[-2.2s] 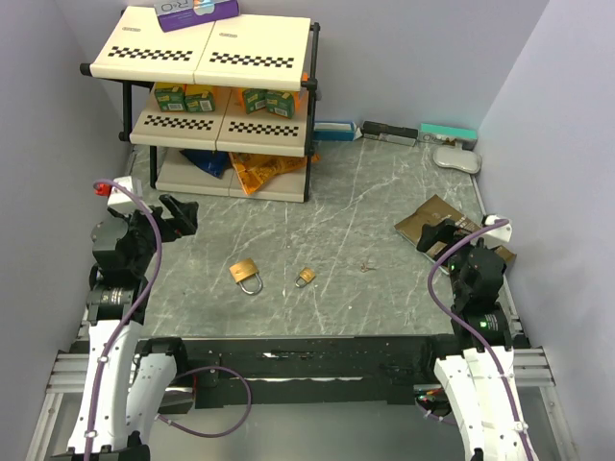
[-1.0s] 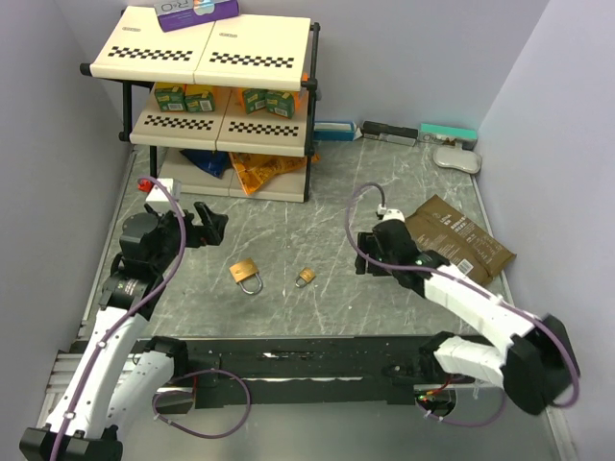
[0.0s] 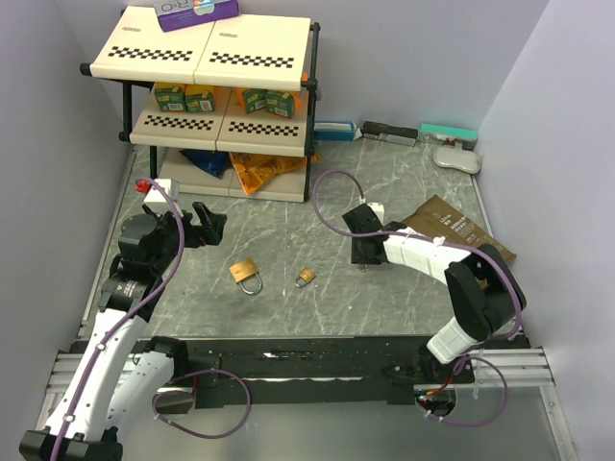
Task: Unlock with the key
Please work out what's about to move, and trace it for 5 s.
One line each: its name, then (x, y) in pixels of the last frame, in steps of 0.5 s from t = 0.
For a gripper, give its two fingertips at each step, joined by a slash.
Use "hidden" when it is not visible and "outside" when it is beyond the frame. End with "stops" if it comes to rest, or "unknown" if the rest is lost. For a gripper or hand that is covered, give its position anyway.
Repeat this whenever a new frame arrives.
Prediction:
small keys on a ring: (365, 267) hidden hidden (347, 259) (341, 272) (336, 277) (335, 277) (335, 277) (334, 278) (330, 284) (323, 294)
robot's left gripper: (191, 214)/(224, 215) (191, 214)/(224, 215) (197, 215)/(228, 218) (252, 234)/(268, 252) (307, 267)/(317, 293) (314, 266)/(324, 292) (325, 272)/(331, 291) (337, 279)/(338, 285) (335, 284)/(335, 284) (331, 286)/(331, 286) (320, 299)/(320, 299)
robot's right gripper: (359, 260)/(368, 260) (364, 264)/(365, 264) (357, 258)/(357, 258) (344, 253)/(344, 253) (339, 264)/(339, 264) (336, 268)/(336, 268) (334, 268)/(334, 268) (333, 269)/(333, 269) (334, 269)/(334, 269) (338, 272)/(339, 272) (334, 280)/(340, 274)

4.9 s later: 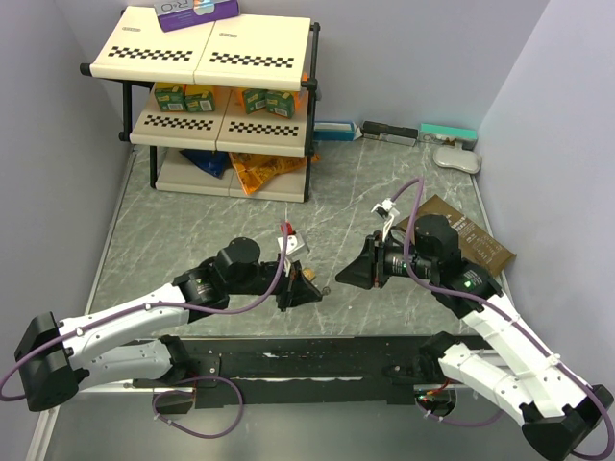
small keys on a ring: (325, 291) (320, 301) (313, 310) (311, 312) (310, 311) (310, 302) (310, 290) (310, 286) stops
robot's left gripper: (322, 296)/(322, 296) (315, 305)/(315, 305) (311, 312)/(311, 312) (310, 312)/(310, 312) (309, 312)/(309, 312) (305, 289)/(307, 315) (307, 287)/(307, 307) (306, 284)/(306, 292) (306, 283)/(306, 289) stops
robot's right gripper: (336, 277)/(340, 274) (326, 296)/(332, 288) (316, 307)/(321, 299) (312, 308)/(315, 303) (311, 308)/(312, 306) (315, 298)/(315, 298) (317, 284)/(317, 284) (313, 281)/(313, 281) (313, 279)/(313, 279) (313, 277)/(313, 277) (315, 278)/(320, 272)

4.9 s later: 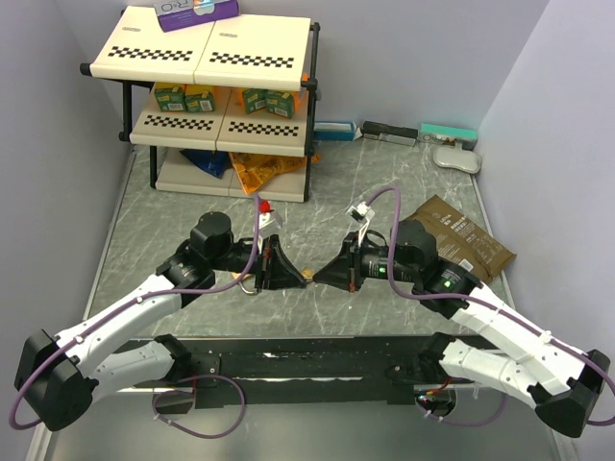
small keys on a ring: (309, 281) (310, 293) (311, 298) (310, 300) (311, 304) (311, 304) (312, 304) (326, 287) (336, 281) stops
robot's left gripper: (306, 283)/(306, 283) (305, 294)/(305, 294) (304, 300)/(304, 300) (304, 301)/(304, 301) (306, 306)/(306, 306) (306, 306)/(306, 306) (305, 308)/(305, 308) (257, 249)/(282, 257) (217, 274)/(245, 263) (227, 266)/(254, 256) (258, 254)/(284, 249)
robot's right gripper: (315, 275)/(315, 275) (322, 286)/(330, 274) (313, 293)/(317, 285) (312, 299)/(315, 292) (314, 300)/(319, 291) (314, 305)/(316, 301) (314, 303)/(314, 303) (331, 276)/(331, 276) (341, 276)/(341, 276) stops

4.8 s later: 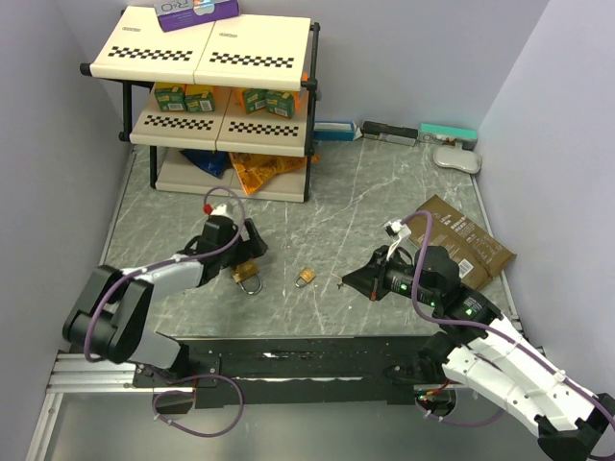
small keys on a ring: (339, 282) (340, 284) (340, 285) (340, 285) (340, 285) (340, 286) (339, 286) (338, 286) (339, 286) (339, 286) (321, 290)
robot's left gripper: (240, 256)/(267, 247) (244, 243)/(273, 236) (223, 274)/(251, 262) (238, 265)/(263, 256) (266, 259)/(293, 258) (234, 279)/(259, 267) (236, 278)/(261, 266) (231, 278)/(258, 267) (240, 264)/(267, 254) (245, 253)/(273, 246) (249, 226)/(275, 219)
robot's right gripper: (343, 277)/(343, 277) (345, 279)/(345, 279) (344, 281)/(344, 281) (344, 281)/(344, 281) (344, 281)/(344, 281) (343, 282)/(343, 282) (343, 282)/(343, 282) (342, 282)/(342, 282) (344, 282)/(344, 282) (344, 283)/(344, 283) (324, 286)/(324, 286)

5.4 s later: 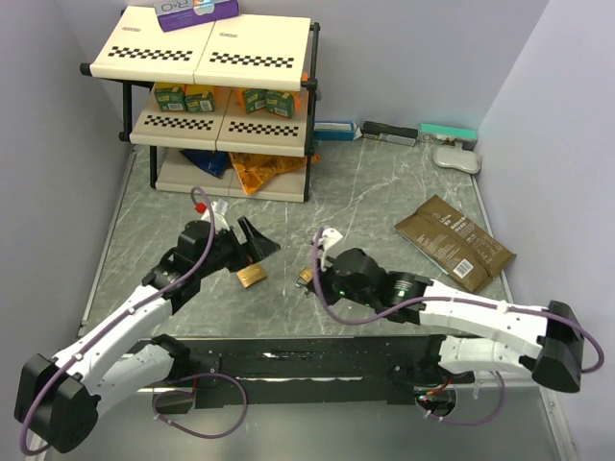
small keys on a ring: (307, 291) hidden hidden hidden hidden hidden hidden (281, 271) (284, 280) (285, 284) (285, 286)
robot's left gripper: (257, 255)/(279, 246) (271, 268)/(291, 254) (280, 272)/(295, 261) (288, 267)/(294, 262) (291, 265)/(292, 264) (290, 263)/(290, 262) (280, 252)/(281, 252) (282, 258)/(282, 258) (286, 266)/(286, 267) (288, 270)/(288, 271) (289, 271)/(289, 272)
robot's right gripper: (308, 284)/(308, 284) (293, 270)/(293, 270) (294, 266)/(294, 266) (292, 266)/(292, 266) (291, 270)/(291, 270) (286, 273)/(291, 268) (293, 281)/(310, 266) (297, 285)/(306, 273) (294, 288)/(297, 280) (289, 286)/(292, 278) (285, 283)/(286, 280)

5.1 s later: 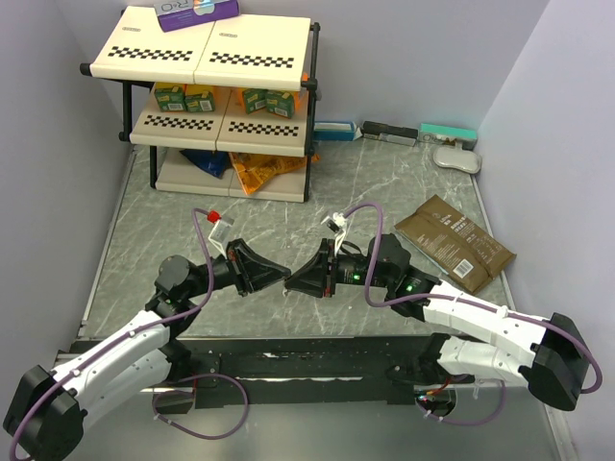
small keys on a ring: (285, 286) (286, 286) (300, 274) (312, 273) (320, 276) (322, 277) (322, 278) stops
robot's left gripper: (290, 271)/(290, 272) (291, 270)/(291, 270) (274, 248)/(288, 256) (228, 283)/(254, 268) (234, 284)/(261, 269) (241, 272)/(268, 259) (233, 274)/(264, 268) (237, 275)/(269, 275) (242, 274)/(270, 276) (246, 274)/(270, 275) (249, 272)/(272, 274)
robot's right gripper: (285, 283)/(286, 280) (286, 280)/(286, 280) (298, 270)/(298, 270) (316, 269)/(316, 269) (322, 272)/(322, 272) (324, 273)/(324, 273) stops

